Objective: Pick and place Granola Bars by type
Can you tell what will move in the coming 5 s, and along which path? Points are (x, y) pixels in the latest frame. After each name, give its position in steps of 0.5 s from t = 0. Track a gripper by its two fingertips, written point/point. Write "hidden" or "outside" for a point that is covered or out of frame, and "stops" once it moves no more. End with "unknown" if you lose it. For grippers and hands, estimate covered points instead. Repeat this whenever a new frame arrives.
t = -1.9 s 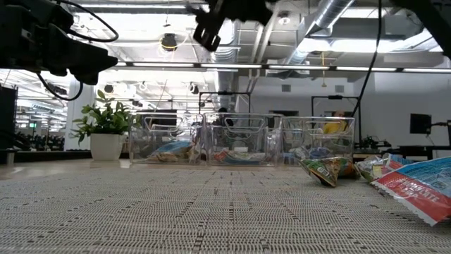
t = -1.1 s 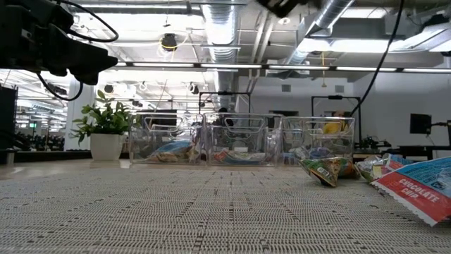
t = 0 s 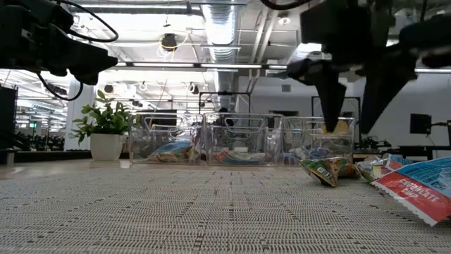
green, orange and blue granola bar: (333, 170) (335, 169) (336, 169) (328, 168) (287, 136) (222, 84) (185, 47) (189, 53) (194, 69) (179, 89) (175, 123)
robot's right gripper: (364, 131)/(334, 130) (350, 153)/(326, 149) (348, 174)/(329, 169) (330, 172)/(325, 171) (300, 137)/(297, 138) (231, 88)/(230, 90) (187, 42)/(187, 44) (194, 52)/(195, 53) (202, 70)/(203, 71) (184, 85)/(185, 86) (183, 118)/(184, 118)

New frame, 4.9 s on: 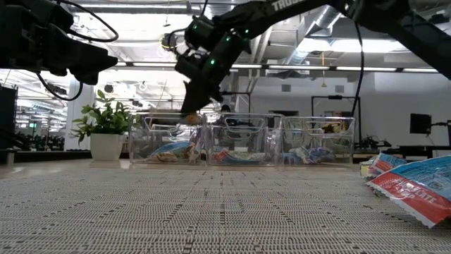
green, orange and blue granola bar: (176, 118) (172, 145) stops
blue and red granola bar: (387, 167) (387, 167) (387, 167) (387, 167) (387, 167) (387, 167) (387, 167) (385, 168) (381, 168) (348, 131) (269, 38)
robot's right gripper: (183, 114)/(184, 114) (184, 118)/(186, 119) (172, 91)/(178, 98) (187, 66)/(190, 75) (249, 74)/(245, 84) (357, 95)/(335, 108) (407, 120)/(368, 124) (402, 174)/(364, 169) (397, 185)/(375, 181) (366, 161)/(359, 160) (259, 39)/(257, 42)

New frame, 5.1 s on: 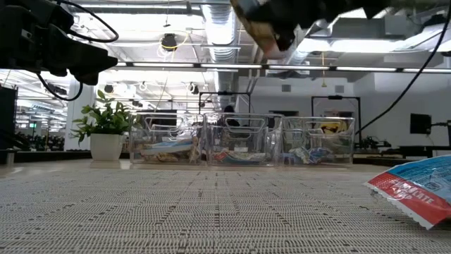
blue and red granola bar: (254, 20) (248, 11) (249, 35) (251, 64) (248, 102) (246, 125) (245, 148) (245, 152) stops
robot's right gripper: (250, 21)/(249, 24) (245, 13)/(244, 16) (246, 53)/(247, 54) (249, 68)/(250, 69) (250, 109)/(251, 109) (248, 117)/(251, 119) (240, 99)/(245, 104) (245, 48)/(248, 55) (261, 29)/(262, 39) outside/(282, 4) outside

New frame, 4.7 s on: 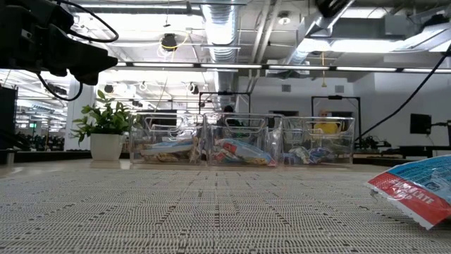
blue and red chocolate chip granola bar: (428, 190) (428, 190) (428, 190) (429, 190) (429, 190) hidden hidden hidden (217, 9) (228, 42) (240, 65)
robot's right gripper: outside outside outside/(450, 78) outside outside outside (341, 5)/(327, 21) outside outside (230, 52)/(232, 55) (242, 70)/(244, 72)

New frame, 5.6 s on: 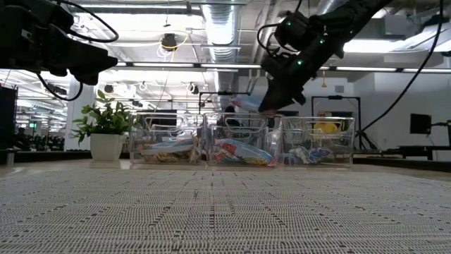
blue and red chocolate chip granola bar: (254, 105) (250, 137) (249, 150) stops
robot's right gripper: (260, 110)/(262, 111) (257, 123)/(261, 126) (246, 92)/(253, 101) (298, 67)/(297, 82) (344, 64)/(332, 83) (367, 70)/(350, 89) (370, 66)/(352, 84) stops

